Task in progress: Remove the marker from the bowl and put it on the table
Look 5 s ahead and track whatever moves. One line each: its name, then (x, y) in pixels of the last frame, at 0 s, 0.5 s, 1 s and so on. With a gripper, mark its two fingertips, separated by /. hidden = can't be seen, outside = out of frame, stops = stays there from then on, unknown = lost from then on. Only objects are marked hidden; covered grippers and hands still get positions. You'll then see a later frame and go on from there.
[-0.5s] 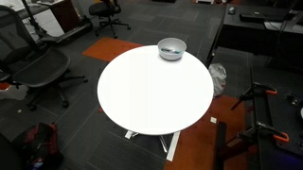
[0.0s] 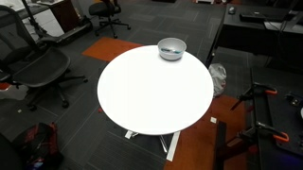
gripper: (290, 1)/(286, 18) outside/(270, 6) outside/(231, 4) (210, 2)/(206, 15) (196, 14)/(191, 25) (185, 24)/(180, 34) (180, 32)/(176, 41) (177, 36)/(172, 45) (173, 40)/(168, 49) (172, 45)/(168, 53) (171, 48)/(168, 54)

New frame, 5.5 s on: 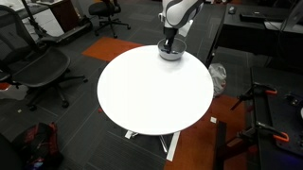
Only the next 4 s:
teal marker: (170, 51) (170, 44) (168, 39) (162, 42) (160, 54) (161, 66) (162, 73) (161, 75) (161, 78)
gripper: (170, 51)/(169, 53) (168, 47)/(167, 49) (166, 33)/(165, 35) (159, 35)/(159, 38) (155, 54)/(155, 57) (157, 67)/(157, 69) (158, 73)/(159, 76) (156, 71)/(158, 78) (152, 64)/(156, 76)

